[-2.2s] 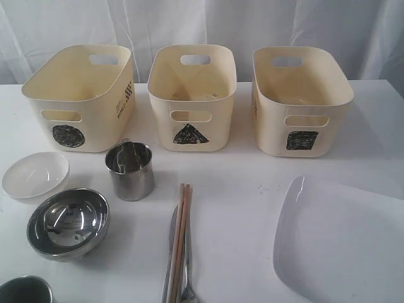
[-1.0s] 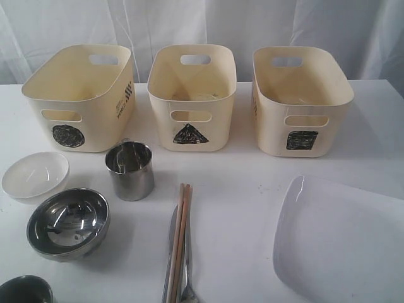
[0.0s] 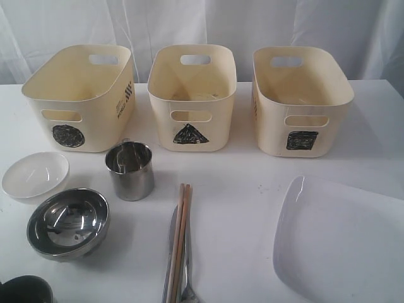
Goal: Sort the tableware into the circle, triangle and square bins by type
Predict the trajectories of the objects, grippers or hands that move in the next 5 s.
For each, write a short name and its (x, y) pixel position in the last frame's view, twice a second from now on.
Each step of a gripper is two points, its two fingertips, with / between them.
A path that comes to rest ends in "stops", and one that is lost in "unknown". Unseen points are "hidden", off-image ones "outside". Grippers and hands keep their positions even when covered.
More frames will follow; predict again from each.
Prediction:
steel mug: (28, 302) (28, 302) (48, 288) hidden (72, 49) (83, 92) (88, 95) stops
steel bowl: (68, 224) (68, 224) (68, 224) (68, 224) (68, 224) (68, 224) (68, 224) (68, 224) (68, 224) (65, 213) (47, 155)
robot's left gripper: outside/(22, 262) outside/(27, 270) (22, 236)/(26, 239) outside outside outside/(105, 10) outside (48, 79)/(79, 84) (37, 191)/(70, 193) (43, 200)/(73, 202) (15, 94)/(25, 95)

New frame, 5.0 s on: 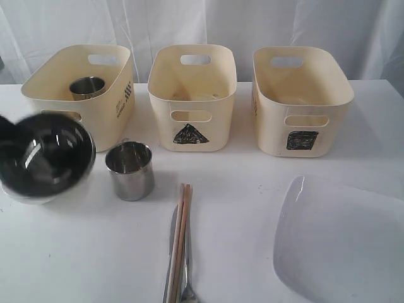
steel mug: (88, 95) (88, 95) (88, 95) hidden (93, 87) stops
steel bowl: (47, 155) (51, 39) (88, 54) (75, 98) (81, 111) stops
small white bowl: (36, 178) (36, 178) (36, 178) (36, 178) (36, 178) (36, 179) (35, 179) (35, 179) (50, 181) (34, 130) (36, 92)
robot's left gripper: (15, 94)/(25, 95) outside outside outside (12, 77)/(18, 79) outside/(41, 136) (17, 148)/(71, 147) (24, 147)/(77, 145) (48, 142)/(54, 141) (16, 117)/(22, 117) outside

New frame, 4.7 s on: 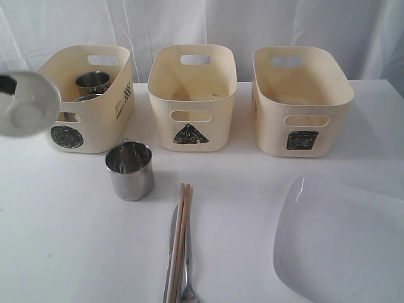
small white bowl: (24, 104) (43, 83) (62, 72) (69, 105) stops
steel mug: (130, 170) (130, 170) (130, 170) (130, 170) (130, 170) (130, 170) (130, 170) (135, 171) (130, 172) (128, 156) (92, 84)
robot's left gripper: outside outside (48, 11)/(54, 12) outside (61, 116)/(65, 114) (87, 105)/(89, 104) (79, 127)/(105, 113) (111, 135)/(138, 129) (112, 147)/(140, 143) (129, 142)/(134, 142) outside

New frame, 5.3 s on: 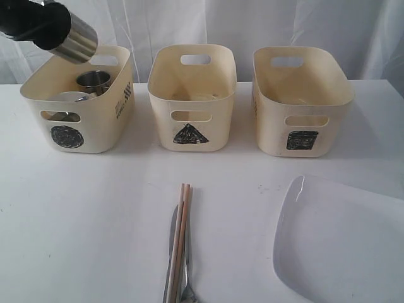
small white bowl: (69, 107) (69, 108) (69, 115) stops
steel mug: (66, 33) (77, 73) (87, 97) stops
robot's left gripper: outside (57, 15)/(84, 11) outside outside outside outside outside outside stops

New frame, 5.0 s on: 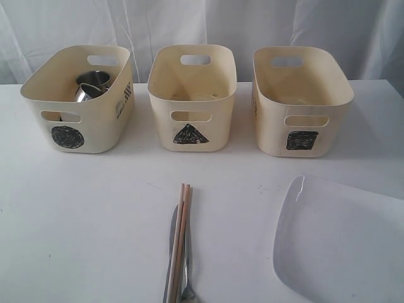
long steel spoon: (188, 260) (188, 260) (188, 260) (188, 260) (188, 260) (188, 260) (188, 260) (188, 260) (190, 260) (197, 259) (197, 259)
robot's right gripper: outside outside outside (352, 198)/(352, 198) (207, 228)/(207, 228) (161, 204)/(182, 190) (174, 211)/(202, 203) (172, 216)/(199, 209) (176, 219)/(191, 216) (176, 209)/(176, 209) (165, 219)/(184, 213)

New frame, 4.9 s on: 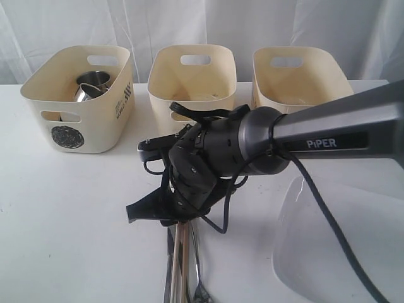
wooden chopstick: (176, 246) (178, 246) (171, 197) (139, 83) (182, 38) (207, 53) (202, 63) (190, 72) (177, 81) stops
steel table knife: (170, 259) (169, 259) (161, 256) stops
long steel spoon: (197, 259) (198, 258) (215, 253) stops
small steel fork: (187, 288) (189, 288) (197, 286) stops
robot's right gripper: (165, 219)/(184, 213) (167, 226)/(184, 221) (170, 217)/(174, 216) (115, 42)/(121, 42) outside (212, 9)/(218, 10) (187, 10)/(212, 8) (212, 110)/(212, 110) (154, 230)/(154, 230) (150, 298)/(170, 279) outside/(173, 288)

